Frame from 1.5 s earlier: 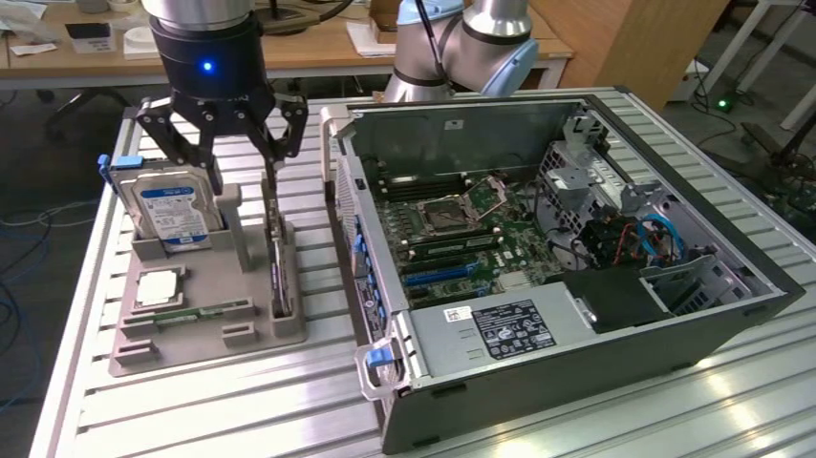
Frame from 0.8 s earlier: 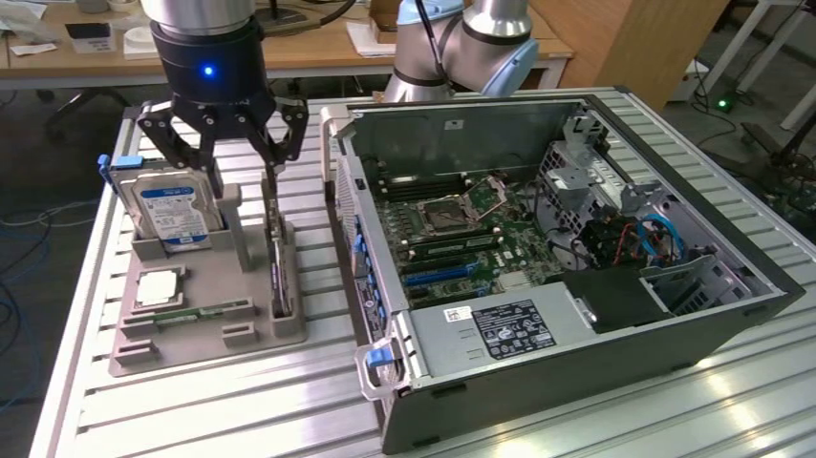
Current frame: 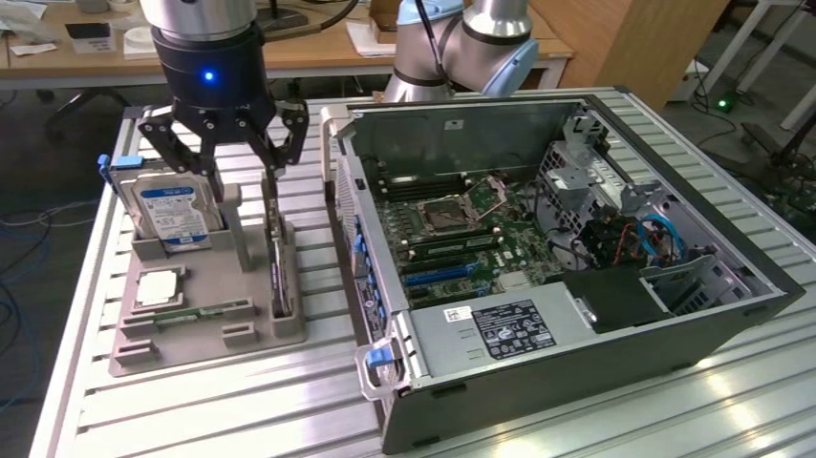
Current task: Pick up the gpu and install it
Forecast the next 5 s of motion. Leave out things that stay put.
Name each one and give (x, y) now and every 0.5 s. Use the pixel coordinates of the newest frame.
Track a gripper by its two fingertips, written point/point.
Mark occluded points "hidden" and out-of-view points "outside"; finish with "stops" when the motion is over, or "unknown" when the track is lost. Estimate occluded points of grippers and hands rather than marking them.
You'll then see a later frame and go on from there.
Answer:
gripper: (271, 193)/(222, 197) (272, 195)/(223, 199) (272, 198)/(223, 201) (272, 199)/(224, 203) (273, 201)/(225, 205) (275, 204)/(227, 207) (278, 206)/(230, 210) (279, 208)/(231, 212) (280, 210)/(233, 215) stops

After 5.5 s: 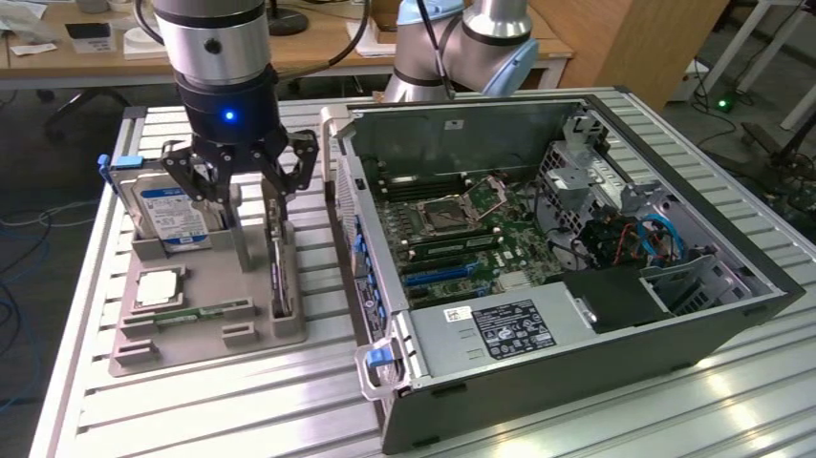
gripper: (281, 217)/(235, 222) (282, 218)/(235, 224) (282, 221)/(236, 226) (283, 224)/(237, 229) (283, 227)/(238, 232) (284, 229)/(239, 234) (284, 234)/(240, 238) (285, 238)/(241, 243) (288, 242)/(245, 246) (290, 246)/(247, 249) (290, 249)/(247, 251)

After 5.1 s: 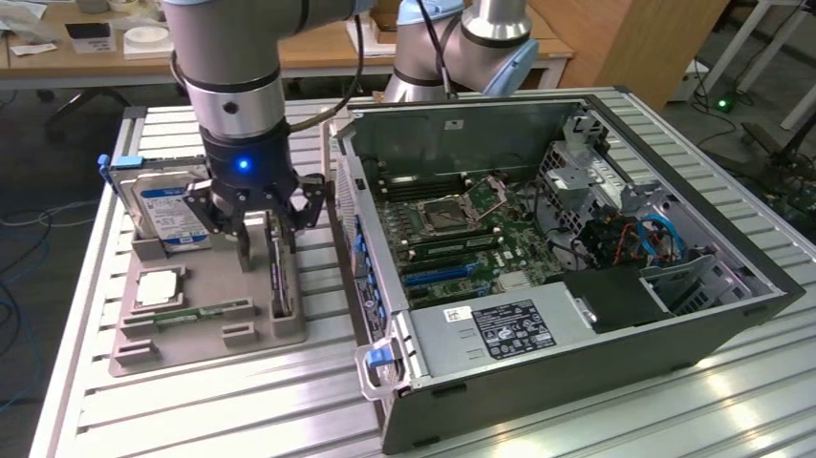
gripper: (291, 249)/(248, 251) (297, 253)/(255, 256) (296, 255)/(255, 261) (296, 259)/(255, 265) (295, 264)/(254, 270) (296, 269)/(255, 275) (295, 270)/(255, 275) (296, 270)/(255, 275) (293, 271)/(259, 275) (290, 272)/(263, 275) (287, 273)/(266, 275)

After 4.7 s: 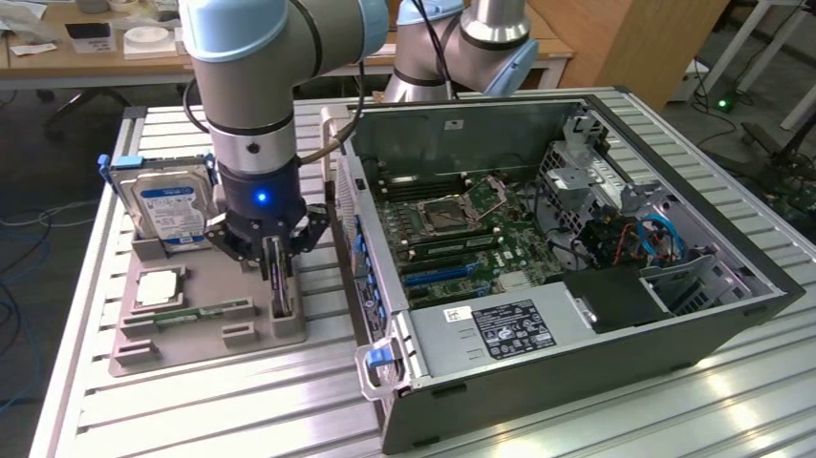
slim graphics card: (275, 251) (275, 251) (275, 251) (275, 251) (275, 249) (274, 244) (273, 239) (272, 233) (271, 226) (269, 219) (268, 211)
gripper: (290, 272)/(263, 275) (286, 273)/(267, 275) (284, 273)/(269, 275) (284, 273)/(269, 275) (284, 271)/(269, 273) (283, 266)/(268, 268) (282, 260)/(267, 262) (281, 255)/(266, 256) (280, 248)/(264, 250) (279, 240)/(263, 242) (277, 233)/(261, 234)

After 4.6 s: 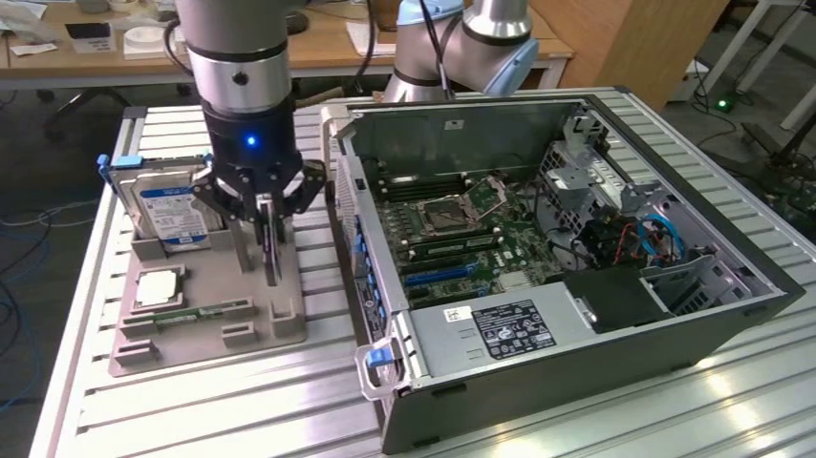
slim graphics card: (269, 218) (267, 209) (266, 201) (264, 191) (262, 180) (260, 169) (257, 157) (255, 145) (252, 132) (249, 120) (247, 106)
gripper: (278, 239)/(262, 241) (277, 231)/(261, 233) (276, 223)/(259, 224) (274, 212)/(257, 214) (272, 201)/(255, 203) (271, 191)/(253, 193) (269, 179)/(250, 181) (267, 166)/(248, 167) (265, 153)/(245, 154) (263, 141)/(243, 142) (260, 126)/(239, 126)

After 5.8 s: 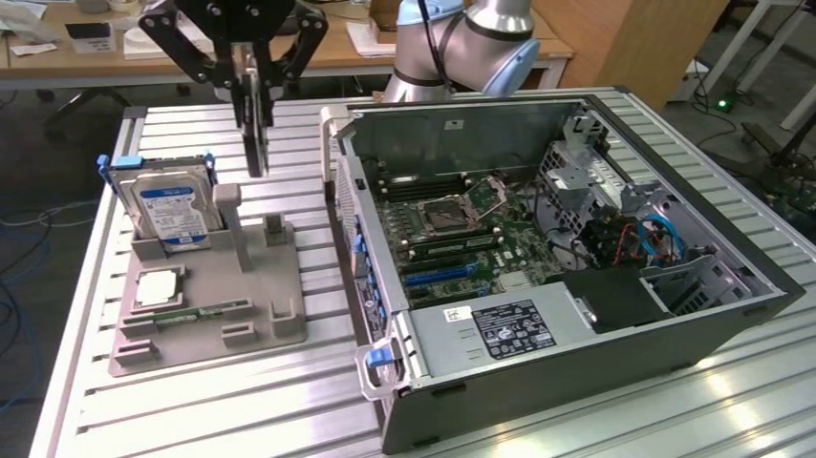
slim graphics card: (252, 103) (275, 104) (292, 105) (301, 105) (310, 106) (319, 107) (327, 108) (333, 110) (338, 112) (344, 113) (350, 114)
gripper: (264, 124)/(244, 124) (288, 123)/(267, 124) (303, 123)/(283, 123) (315, 123)/(295, 123) (322, 124)/(302, 124) (327, 126)/(308, 127) (333, 127)/(314, 127) (339, 128)/(320, 128) (343, 129)/(324, 129) (347, 130)/(329, 130) (352, 130)/(334, 131)

